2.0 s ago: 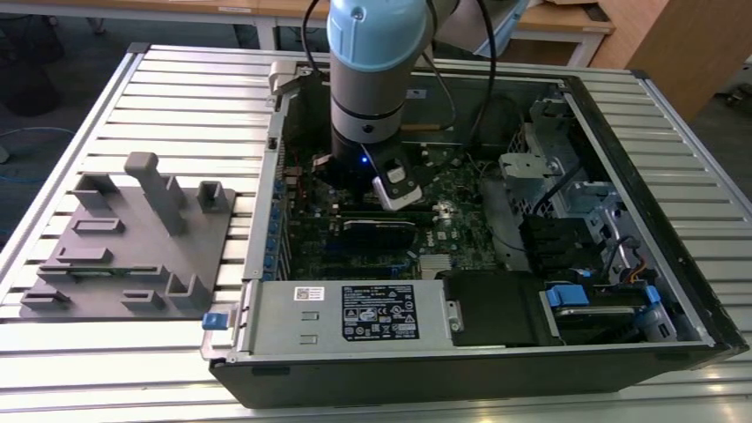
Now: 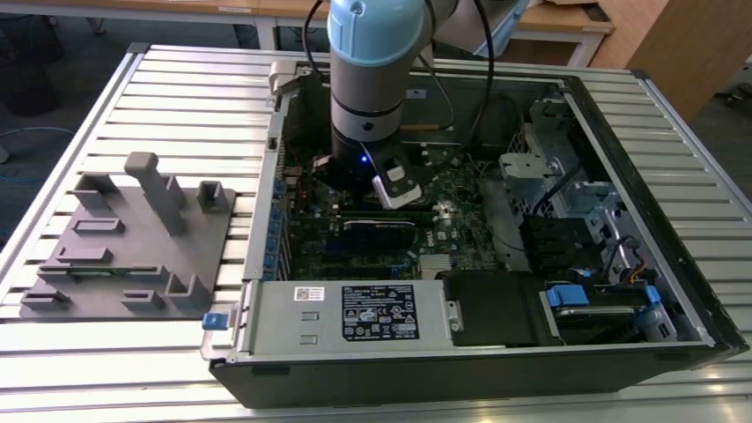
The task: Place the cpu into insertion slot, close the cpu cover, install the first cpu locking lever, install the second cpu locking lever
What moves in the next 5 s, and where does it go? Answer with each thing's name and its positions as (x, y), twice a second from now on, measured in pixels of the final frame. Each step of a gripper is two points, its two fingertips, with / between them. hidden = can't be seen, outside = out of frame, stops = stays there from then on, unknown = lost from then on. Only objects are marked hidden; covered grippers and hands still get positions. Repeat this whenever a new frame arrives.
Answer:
gripper: (360, 207)/(360, 207) (360, 208)/(360, 208) (360, 207)/(360, 207) (361, 206)/(360, 206) (361, 203)/(361, 203) (361, 201)/(361, 201) (367, 200)/(367, 200) (373, 198)/(373, 198) (374, 192)/(373, 192) (378, 190)/(378, 190) (386, 189)/(386, 189)

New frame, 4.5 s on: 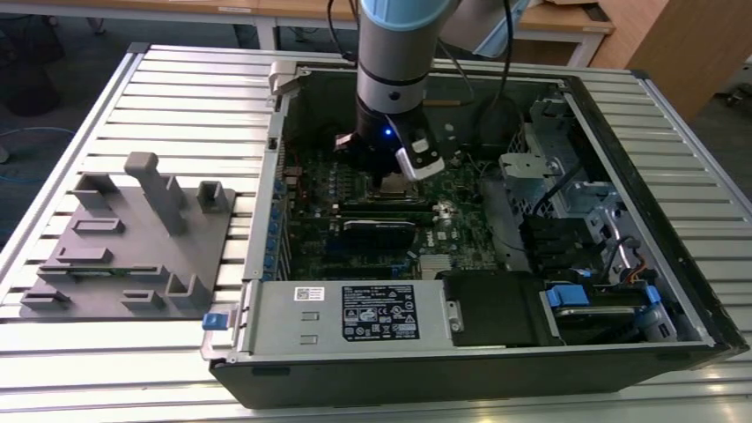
gripper: (378, 190)/(378, 190) (386, 189)/(386, 189) (392, 189)/(392, 189) stops

